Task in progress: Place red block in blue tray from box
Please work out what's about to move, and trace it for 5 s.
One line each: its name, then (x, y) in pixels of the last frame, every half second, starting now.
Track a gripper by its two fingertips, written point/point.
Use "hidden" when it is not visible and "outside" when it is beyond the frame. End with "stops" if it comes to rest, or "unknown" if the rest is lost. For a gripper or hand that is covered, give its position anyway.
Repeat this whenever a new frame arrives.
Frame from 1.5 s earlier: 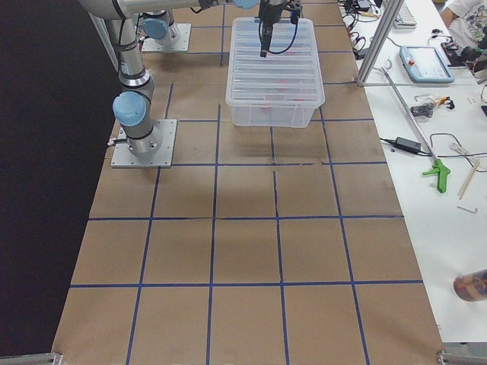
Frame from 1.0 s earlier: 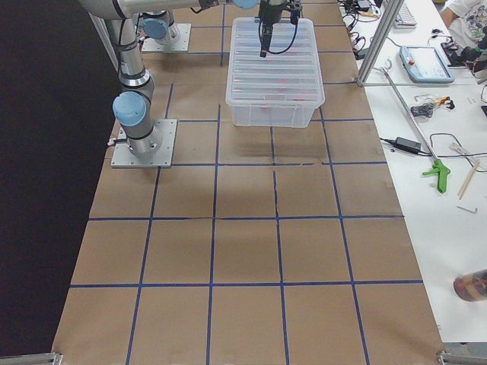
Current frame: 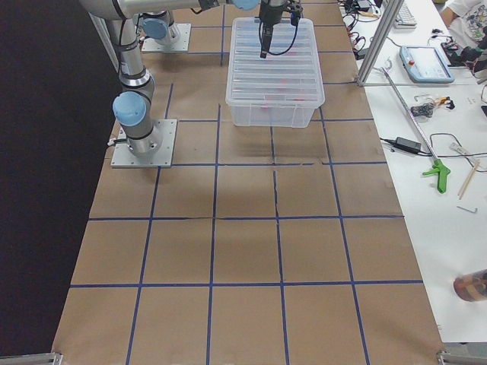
robot's right gripper: (264, 42)/(263, 57) (261, 40)/(259, 55) (259, 43)/(257, 58) (259, 43)/(257, 58) (260, 43)/(259, 58) (268, 52)/(269, 68) (272, 72)/(272, 88) (274, 80)/(274, 97) (274, 83)/(274, 100) (272, 87)/(272, 104) (269, 98)/(271, 114)

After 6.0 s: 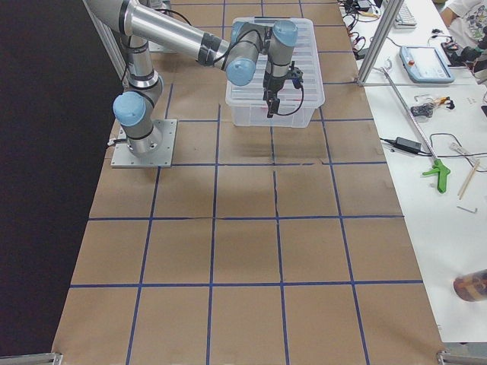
clear plastic box lid: (275, 60) (275, 62) (275, 65) (275, 70) (275, 75) (276, 79) (276, 82) (276, 86) (276, 88) stops
robot's right gripper: (266, 101)/(269, 117) (267, 103)/(272, 119) (272, 108)/(276, 124) (273, 116)/(276, 132) (273, 121)/(275, 138) (273, 127)/(274, 144) (273, 132)/(275, 149) (274, 133)/(276, 151) (274, 137)/(275, 155) stops

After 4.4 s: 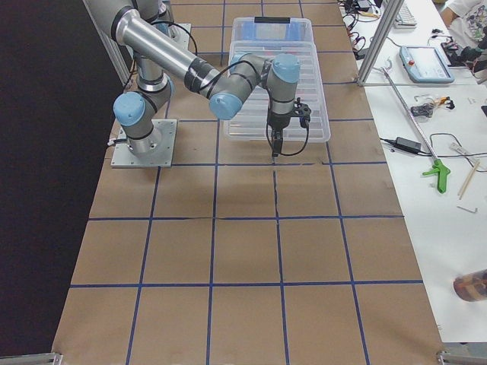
robot's left gripper: outside outside outside outside (272, 3)/(255, 3) (275, 15)/(258, 15) (279, 35)/(262, 35) (276, 49)/(260, 49) (274, 56)/(259, 56) (269, 59)/(262, 59) (270, 53)/(264, 53)
robot's right gripper: (274, 138)/(275, 156) (274, 139)/(275, 157) (274, 140)/(275, 158) (275, 142)/(276, 159) (286, 115)/(287, 133) (288, 65)/(289, 82) (276, 37)/(275, 52) (271, 38)/(270, 52) stops

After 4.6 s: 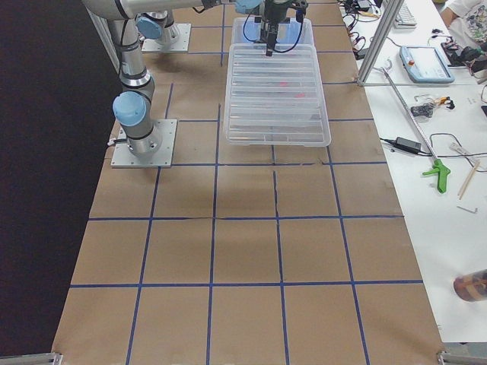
robot's left gripper: (269, 59)/(263, 59) (270, 49)/(264, 49) (268, 34)/(261, 34) (269, 20)/(262, 21) (272, 5)/(266, 7) outside (277, 5)/(271, 6) (276, 19)/(271, 20) (277, 25)/(268, 26) (279, 21)/(265, 22) (274, 9)/(260, 11)
robot's right gripper: (270, 40)/(269, 55) (270, 40)/(268, 55) (270, 40)/(268, 55) (270, 40)/(268, 55) (270, 40)/(268, 55) (270, 40)/(268, 55) (270, 40)/(268, 56) (272, 45)/(272, 61) (279, 76)/(280, 94) (286, 120)/(286, 140) (284, 153)/(283, 173)

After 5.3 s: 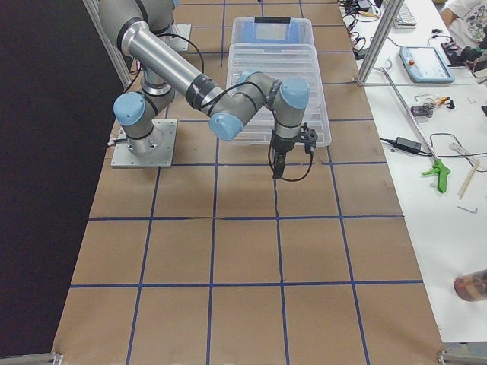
clear plastic box lid: (276, 94) (275, 89) (275, 85) (274, 80) (274, 74) (274, 69) (274, 64) (275, 60) stops
robot's left gripper: outside/(260, 2) outside outside stops
robot's right gripper: (277, 159)/(275, 178) (271, 151)/(270, 170) (268, 141)/(268, 160) (268, 131)/(268, 150) (269, 123)/(271, 141) (270, 114)/(273, 132) (271, 107)/(273, 125) (277, 94)/(280, 112) (277, 49)/(278, 66) (269, 37)/(270, 52) (266, 40)/(267, 55)

